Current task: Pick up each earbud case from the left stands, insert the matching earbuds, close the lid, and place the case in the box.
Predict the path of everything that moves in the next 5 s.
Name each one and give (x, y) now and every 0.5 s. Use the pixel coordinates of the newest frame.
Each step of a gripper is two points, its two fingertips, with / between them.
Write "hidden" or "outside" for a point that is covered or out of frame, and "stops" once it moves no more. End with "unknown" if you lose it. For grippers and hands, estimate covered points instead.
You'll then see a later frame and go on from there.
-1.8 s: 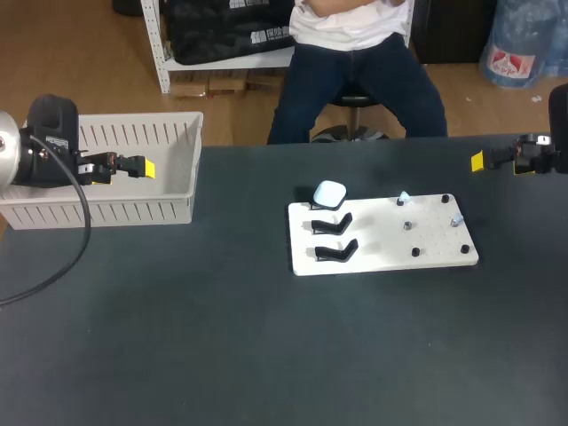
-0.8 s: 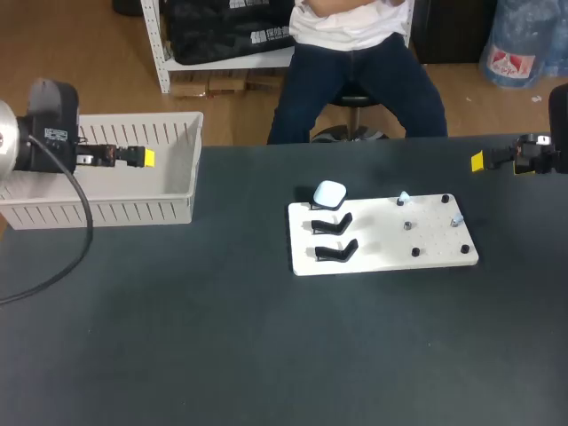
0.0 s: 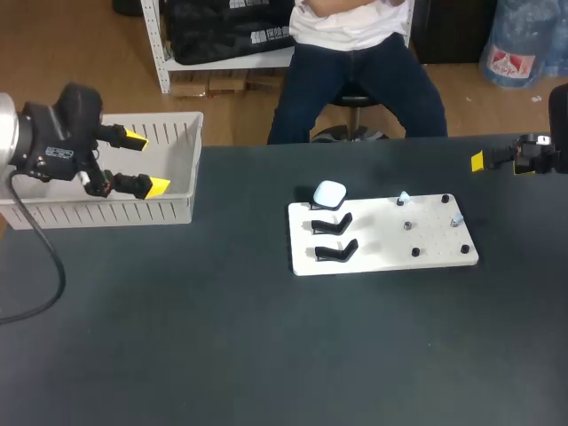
robot's left gripper: (144, 145)/(165, 183) (153, 136)/(155, 182) (159, 140)/(158, 184) (205, 154)/(209, 195) (249, 161)/(252, 200) (279, 168)/(283, 202) (294, 168)/(299, 200) (297, 170)/(303, 202) (314, 176)/(320, 207) (322, 180)/(329, 210) (327, 183)/(333, 211)

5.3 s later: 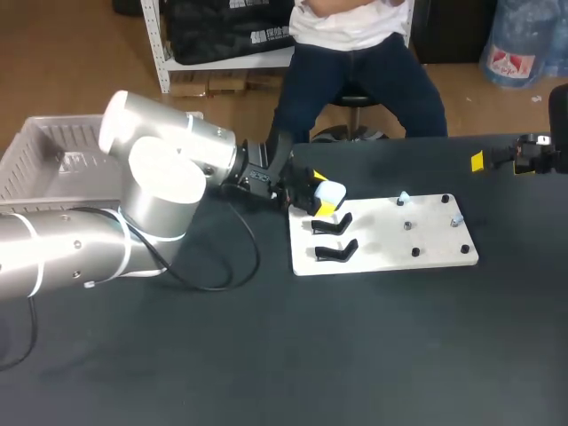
light blue earbud case: (329, 194) (330, 193) (330, 192) (329, 185) (330, 166) (352, 150) (370, 157) (376, 159) stops
robot's left gripper: (327, 186)/(333, 209) (329, 190)/(332, 205) (331, 195)/(333, 203) (331, 187)/(333, 195) (332, 169)/(333, 177) (354, 151)/(355, 161) (373, 158)/(373, 169) (378, 160)/(378, 171) (377, 160)/(376, 172) (378, 160)/(377, 171) (384, 156)/(384, 168)
robot's right gripper: (477, 167)/(516, 170) (477, 167)/(516, 170) (477, 167)/(516, 170) (477, 167)/(516, 170) (475, 166)/(514, 169) (427, 178)/(464, 174) (402, 179)/(437, 174) (394, 175)/(428, 171) (395, 168)/(427, 165) (393, 165)/(425, 161) (390, 170)/(422, 166)

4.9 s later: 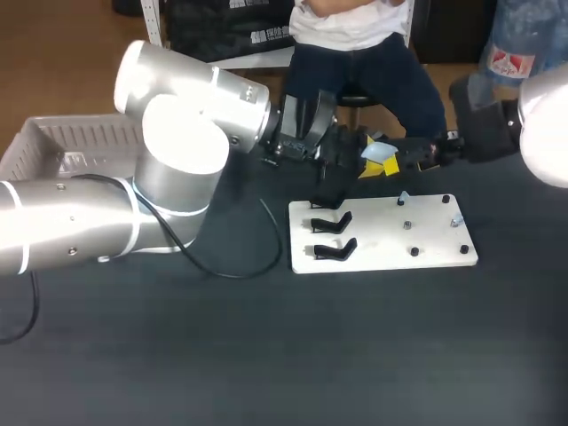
light blue earbud case: (378, 155) (379, 155) (365, 144) (350, 132) (344, 132) stops
robot's left gripper: (383, 156)/(382, 168) (384, 159)/(383, 171) (370, 149)/(370, 159) (355, 136)/(356, 145) (350, 138)/(352, 147) stops
robot's right gripper: (390, 170)/(421, 166) (393, 164)/(424, 160) (404, 154)/(439, 146) (427, 166)/(469, 156) (441, 177)/(487, 167) (436, 182)/(485, 168) (432, 182)/(482, 168) (441, 184)/(490, 165) (446, 219)/(492, 197) (438, 226)/(482, 204) (447, 235)/(489, 212)

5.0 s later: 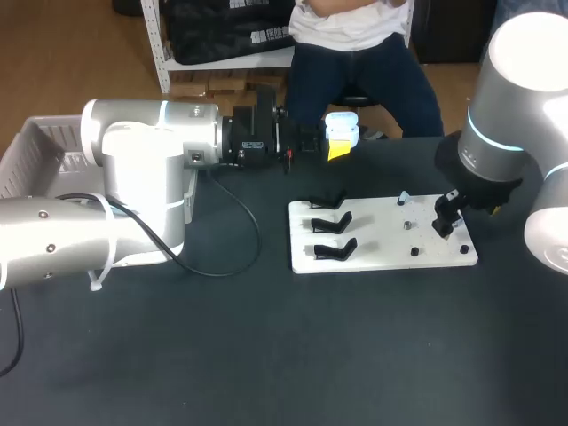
light blue earbud: (458, 218) (458, 218) (458, 218) (458, 218) hidden hidden (452, 177) (447, 162) (430, 154) (419, 149) (406, 139)
robot's right gripper: (447, 235)/(489, 212) (452, 226)/(474, 213) (456, 227)/(473, 217) (456, 226)/(470, 217) (460, 224)/(467, 220) (460, 213)/(467, 209) (450, 190)/(459, 186) (442, 164)/(452, 159) (431, 155)/(442, 154) (415, 150)/(426, 153) (407, 143)/(417, 147)

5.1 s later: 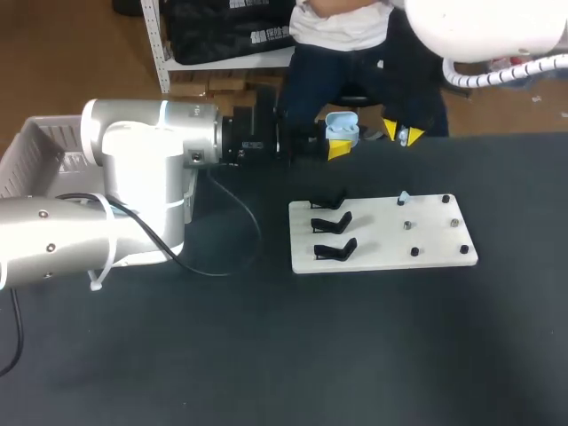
light blue earbud: (403, 137) (380, 111) (359, 111) (350, 116) (349, 119) (350, 120) (351, 122) (350, 124) stops
robot's right gripper: (403, 140)/(413, 144) (380, 115)/(390, 116) (357, 113)/(367, 114) (349, 118)/(359, 118) (349, 121)/(359, 121) (351, 122)/(361, 122) (351, 123)/(361, 124) (350, 126)/(360, 126) (349, 128)/(359, 128) (349, 129)/(358, 129) (343, 130)/(360, 130)

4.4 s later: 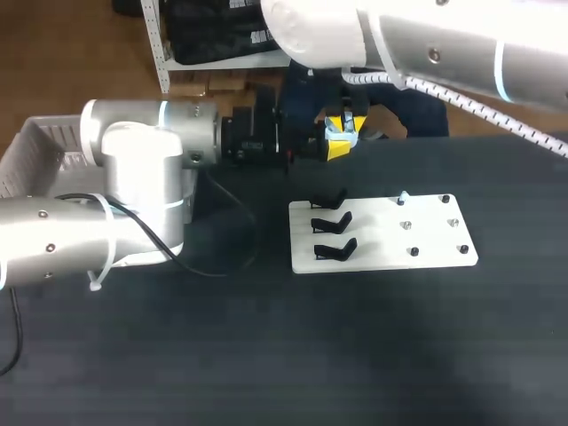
robot's right gripper: (349, 130)/(359, 130) (344, 130)/(361, 130) (327, 113)/(358, 115) (338, 115)/(401, 119) (349, 127)/(411, 136) (381, 124)/(439, 132) (412, 151)/(465, 162) (403, 180)/(450, 193) (390, 191)/(432, 207) (389, 192)/(427, 211) (394, 196)/(417, 208)

